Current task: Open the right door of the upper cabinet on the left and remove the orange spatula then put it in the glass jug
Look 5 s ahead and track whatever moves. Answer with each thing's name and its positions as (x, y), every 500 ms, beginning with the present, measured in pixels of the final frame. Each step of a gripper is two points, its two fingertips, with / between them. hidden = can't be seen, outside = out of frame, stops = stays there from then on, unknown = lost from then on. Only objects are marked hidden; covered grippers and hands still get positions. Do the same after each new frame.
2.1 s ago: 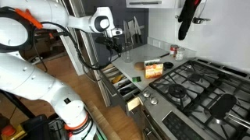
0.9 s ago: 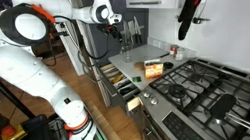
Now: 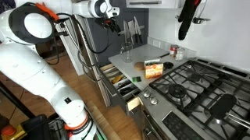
gripper: (120, 35)/(114, 32) (130, 21)/(125, 17) (132, 19)/(127, 15) (138, 17)/(135, 11) (142, 13)/(142, 4) (145, 10)/outside (147, 11)/(149, 0) (147, 14)/(149, 4) (147, 14)/(149, 5) (147, 14)/(146, 5) (146, 16)/(145, 8)

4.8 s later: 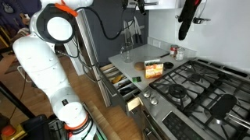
gripper: (146, 15)/(145, 6) (145, 17)/(144, 9) (147, 17)/(145, 8) (149, 17)/(145, 8) (153, 12)/(149, 2) (153, 9)/outside (154, 6)/outside (141, 6)/(133, 4) (130, 7)/(123, 7) (123, 2)/(117, 3) outside/(123, 1)

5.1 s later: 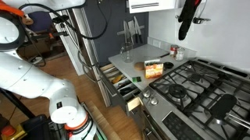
white cabinet door: (152, 5) (152, 5) (152, 6) (153, 6) (154, 6) (156, 6) stops
gripper: outside/(125, 0) outside outside/(136, 1) outside/(134, 3) (137, 0)/(138, 3) (137, 0)/(138, 3) outside/(136, 0) outside (131, 0)/outside (136, 7)/(139, 1) (149, 6)/outside

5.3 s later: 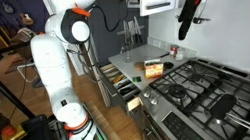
gripper: (149, 6)/outside (154, 4)/outside (156, 6)/outside (159, 7)/outside (162, 9)/outside (164, 7)/outside (163, 3)/outside outside outside outside outside

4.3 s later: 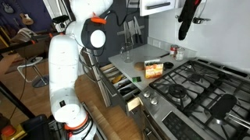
orange spatula: hidden hidden hidden hidden hidden (135, 2) (130, 9) (125, 16) (123, 25) (123, 30) (125, 34)
gripper: outside outside outside outside outside outside (133, 7)/(133, 6) (132, 8)/(132, 7) (128, 19)/(128, 18) (130, 23)/(130, 22) (130, 26)/(130, 26)

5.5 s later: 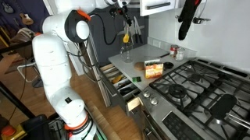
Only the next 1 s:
orange spatula: (127, 35) (128, 36) (130, 52)

